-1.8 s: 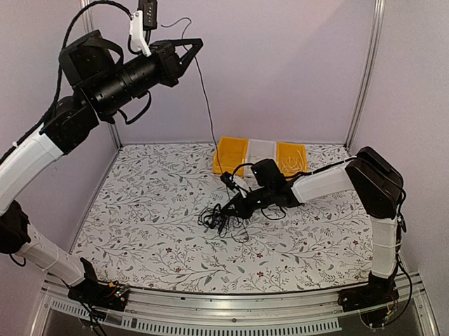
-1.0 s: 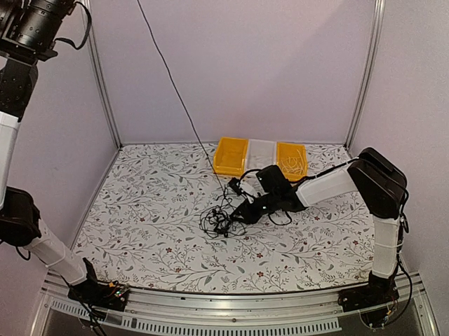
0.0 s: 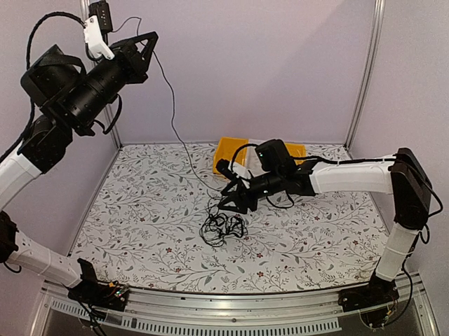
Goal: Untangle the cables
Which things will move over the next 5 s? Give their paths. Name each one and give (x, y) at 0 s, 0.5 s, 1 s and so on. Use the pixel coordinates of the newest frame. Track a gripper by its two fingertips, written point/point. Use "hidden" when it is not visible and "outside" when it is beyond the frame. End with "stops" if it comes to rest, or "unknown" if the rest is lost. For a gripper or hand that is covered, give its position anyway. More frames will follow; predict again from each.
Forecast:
thin black cable: (186, 150) (150, 152) (147, 159) (159, 140) (166, 117) (139, 130) (52, 145) (114, 152) (175, 155) (164, 178) (163, 195)
thin black cable: (217, 227) (217, 227) (219, 226) (237, 216) (278, 192) (291, 192) (294, 196) (291, 198) (294, 199) stops
thick black cable: (225, 228) (225, 228) (227, 227) (244, 224) (262, 210) (268, 208) (272, 202) stops
robot's left gripper: (156, 36)/(156, 36) (106, 36)/(106, 36) (86, 63)/(87, 63) (57, 55)/(57, 55) (45, 33)/(46, 33) (55, 7)/(55, 7) (48, 5)/(48, 5) (106, 21)/(106, 21) (154, 46)/(155, 46) (146, 90)/(147, 90) (142, 113)/(142, 113)
robot's right gripper: (220, 206)/(223, 194) (215, 202)/(222, 192) (207, 211)/(213, 205) (247, 199)/(247, 199) (298, 200)/(302, 197) (309, 197)/(309, 197) (325, 195)/(325, 195) (301, 171)/(308, 162) (275, 171)/(281, 161) (253, 192)/(256, 184) (233, 204)/(236, 197)

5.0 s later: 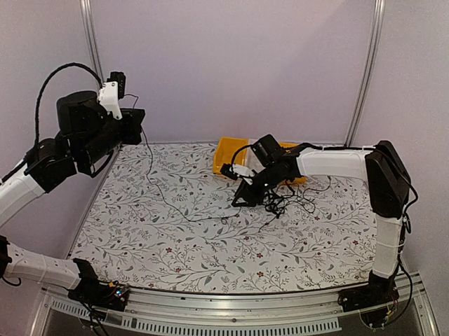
thin black cable: (163, 195) (161, 203) (177, 213) (195, 187) (210, 157) (204, 162) (187, 148) (203, 124) (216, 128) (220, 121) (222, 116)
robot's left gripper: (142, 113)/(143, 113) (139, 115)/(139, 115) (157, 148)/(157, 148) (109, 169)/(109, 169) (79, 149)/(79, 149) (117, 121)/(117, 121) (145, 69)/(145, 69) (190, 51)/(190, 51) (216, 56)/(216, 56) (215, 50)/(215, 50) (213, 35)/(214, 35)
robot's right gripper: (234, 204)/(237, 196) (237, 211)/(243, 204) (237, 201)/(238, 200) (298, 133)/(298, 133) (327, 135)/(327, 135) (293, 128)/(293, 128) (257, 110)/(257, 110) (244, 125)/(244, 125) (238, 139)/(242, 133) (237, 139)/(242, 129) (211, 152)/(216, 139)

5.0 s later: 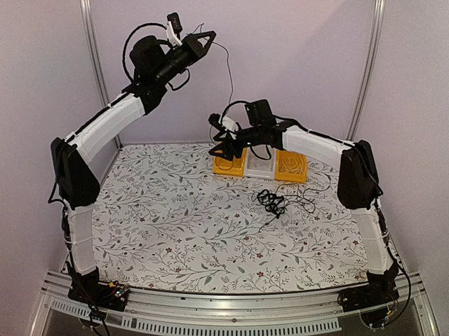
thin black cable: (222, 116) (222, 102) (222, 89) (227, 101) (227, 93) (224, 89) (227, 100) (226, 121) (220, 134) (216, 140) (217, 139)
robot's left gripper: (213, 35)/(214, 35) (210, 34)/(210, 34) (200, 32)/(200, 32) (202, 38)/(202, 38) (202, 38)/(202, 38) (202, 38)/(202, 38) (204, 46)/(204, 45) (200, 83)/(200, 83) (200, 94)/(200, 94) (201, 107)/(202, 107) (216, 101)/(216, 101)
robot's right gripper: (211, 152)/(216, 139) (218, 147)/(218, 147) (223, 96)/(223, 96) (229, 101)/(229, 101) (229, 90)/(229, 90) (228, 84)/(228, 84) (230, 87)/(230, 87) (237, 128)/(237, 128) (237, 150)/(238, 148) (240, 164)/(244, 155) (230, 137)/(236, 126)

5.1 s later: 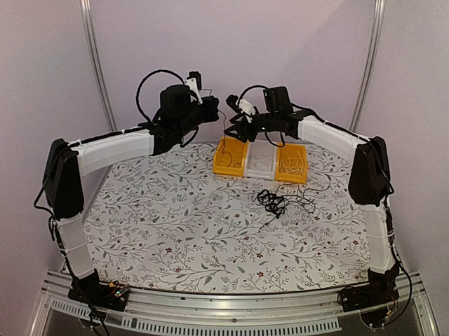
thin black cable: (218, 138) (219, 135) (219, 134) (222, 128) (225, 130) (226, 141) (232, 145) (233, 146) (225, 154) (226, 152) (225, 147)
robot's left gripper: (216, 101)/(216, 101) (214, 96)/(214, 96) (214, 96)/(214, 96) (186, 109)/(201, 106) (143, 151)/(155, 145) (137, 159)/(148, 153) (137, 165)/(148, 158) (134, 166)/(145, 159) (127, 172)/(136, 165) (131, 171)/(141, 164) (136, 167)/(146, 161)
robot's right gripper: (225, 133)/(231, 123) (223, 129)/(226, 125) (224, 119)/(224, 118) (228, 93)/(228, 93) (242, 96)/(242, 96) (243, 125)/(243, 125) (248, 126)/(248, 126) (258, 126)/(258, 126) (227, 140)/(227, 140) (234, 141)/(234, 141) (234, 117)/(234, 117)

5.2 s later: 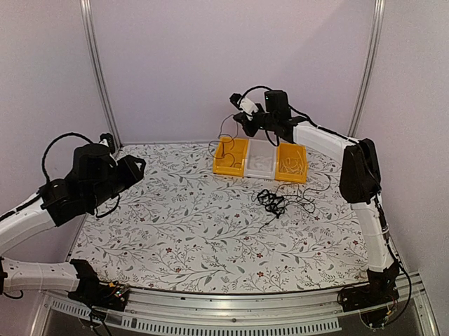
thin black cable: (224, 145) (231, 150) (229, 155) (229, 159) (229, 159) (229, 159) (229, 159) (229, 159) (229, 159) hidden hidden
thin black cable: (295, 200) (295, 200) (295, 200) (295, 200) (295, 200) (295, 200) (295, 200) (295, 200) (295, 199) (286, 183) (277, 162)
robot's left gripper: (135, 169)/(145, 162) (133, 169)/(143, 163) (132, 173)/(141, 166) (130, 172)/(140, 166) (137, 175)/(146, 169) (154, 174)/(165, 170) (183, 165)/(194, 165) (193, 167)/(204, 167) (194, 168)/(204, 167) (224, 157)/(237, 162) (282, 145)/(291, 156)
robot's right gripper: (236, 118)/(236, 118) (244, 128)/(244, 128) (235, 148)/(235, 148) (232, 150)/(234, 146) (242, 159)/(244, 149) (258, 170)/(261, 160) (300, 168)/(303, 163) (327, 173)/(335, 169) (326, 178)/(326, 178) (324, 89)/(324, 89) (284, 39)/(284, 39)

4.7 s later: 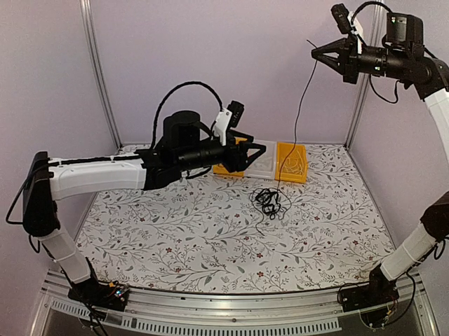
thin black cable: (281, 174) (275, 154) (298, 140) (316, 151) (311, 161) (311, 161) (305, 167) (290, 184) (248, 190) (239, 194) (231, 188)
thick black cable: (269, 202) (265, 202) (282, 211) (308, 225) (318, 236) (318, 236) (318, 236) (303, 232) (251, 217) stops
robot's left gripper: (252, 140)/(264, 149) (283, 163)/(289, 171) (251, 208)/(254, 211) (241, 181)/(250, 189) (276, 137)/(283, 147) (296, 146)/(300, 154) (302, 147)/(303, 149) (267, 143)/(267, 143) (233, 155)/(233, 155) (214, 148)/(214, 148) (167, 47)/(167, 47)
robot's right gripper: (312, 54)/(312, 54) (287, 19)/(287, 19) outside outside (293, 7)/(293, 7) (290, 7)/(290, 7) (276, 18)/(277, 18) (273, 68)/(288, 57) (258, 203)/(264, 183) (233, 210)/(236, 198) (243, 215)/(246, 210)

